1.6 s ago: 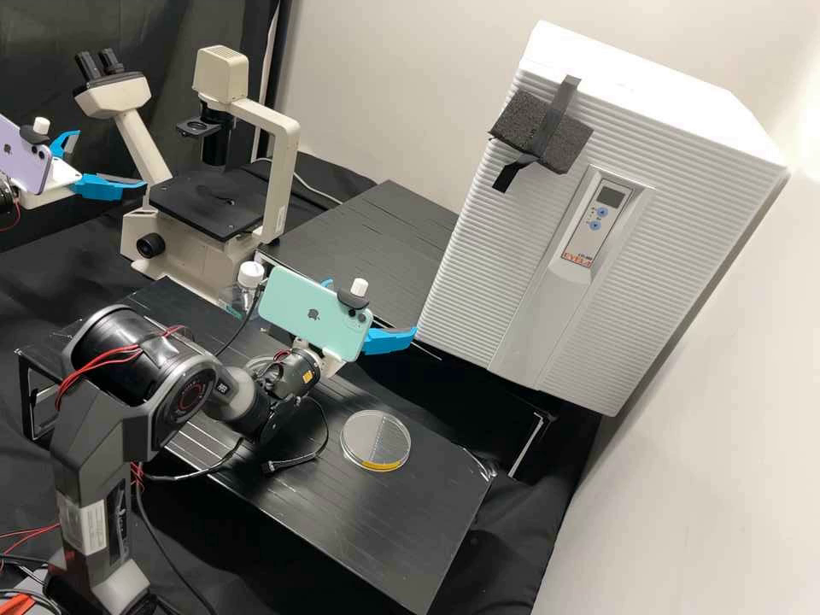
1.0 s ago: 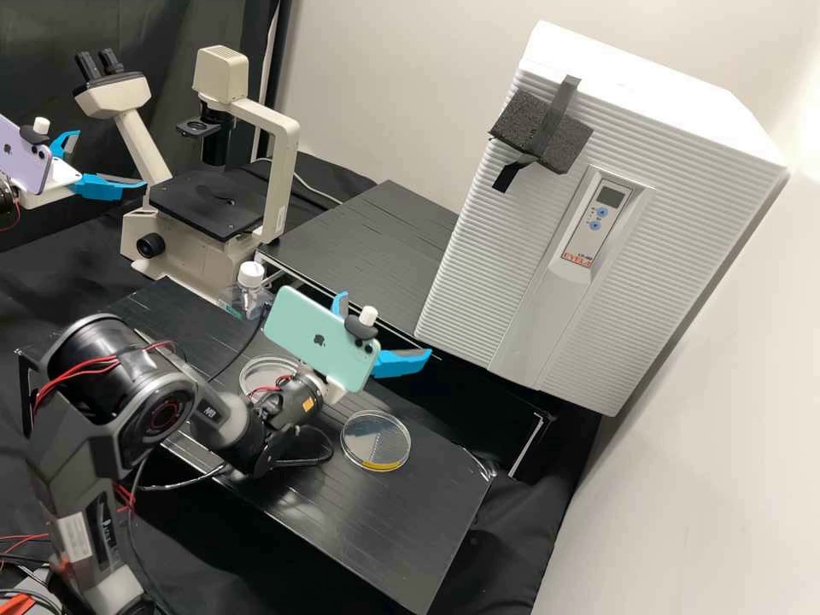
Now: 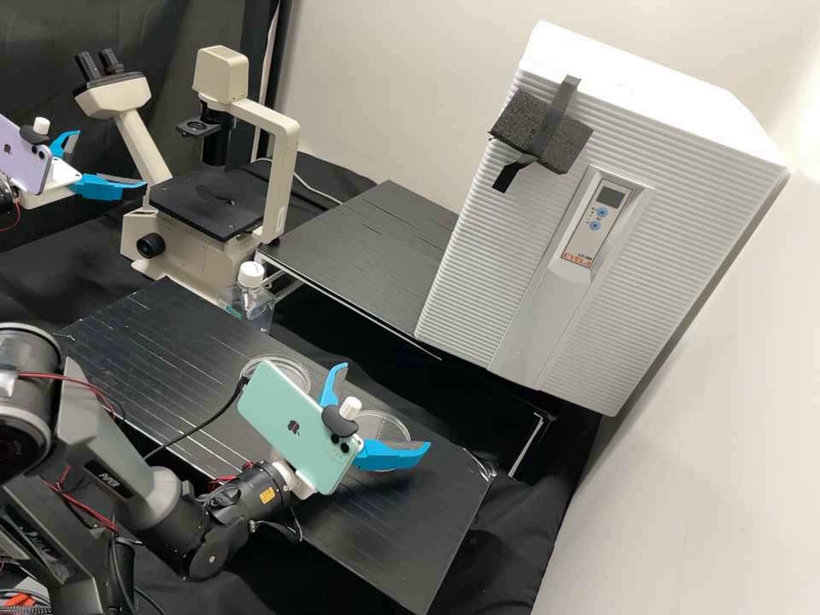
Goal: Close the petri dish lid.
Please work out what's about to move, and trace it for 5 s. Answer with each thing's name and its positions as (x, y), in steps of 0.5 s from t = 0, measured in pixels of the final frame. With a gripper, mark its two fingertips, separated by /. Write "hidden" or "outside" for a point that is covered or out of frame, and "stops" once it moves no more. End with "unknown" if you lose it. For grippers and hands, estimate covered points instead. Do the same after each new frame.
clear petri dish lid: (375, 439) (375, 439) (375, 439) (375, 439) (375, 439) (375, 439) (375, 439) (374, 436) (373, 435) (352, 399) (323, 362)
robot's right gripper: (421, 453)/(341, 375) (421, 466)/(344, 384) (421, 469)/(342, 389) (421, 474)/(341, 399) (414, 461)/(329, 393) (422, 463)/(340, 399) (413, 453)/(357, 407) (412, 451)/(355, 406) (411, 451)/(355, 405) (409, 439)/(352, 386) (359, 368)/(289, 331)

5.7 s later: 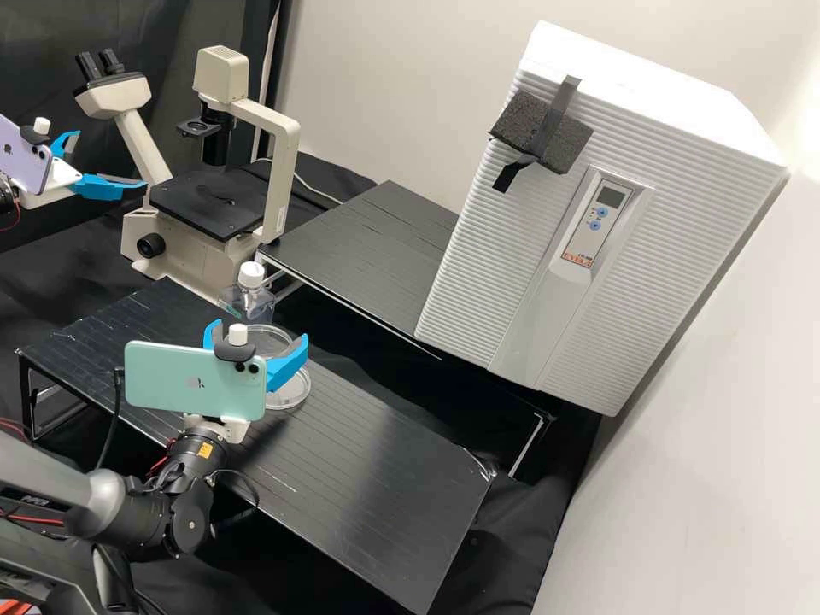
clear petri dish lid: (263, 352) (261, 358) (270, 367) (282, 375) stops
robot's right gripper: (301, 347)/(225, 333) (295, 350)/(220, 343) (313, 359)/(240, 347) (325, 372)/(253, 356) (316, 370)/(242, 352) (330, 381)/(223, 354) (334, 381)/(227, 352) (337, 378)/(231, 347) (376, 397)/(279, 346) (383, 401)/(299, 350) (390, 410)/(313, 360)

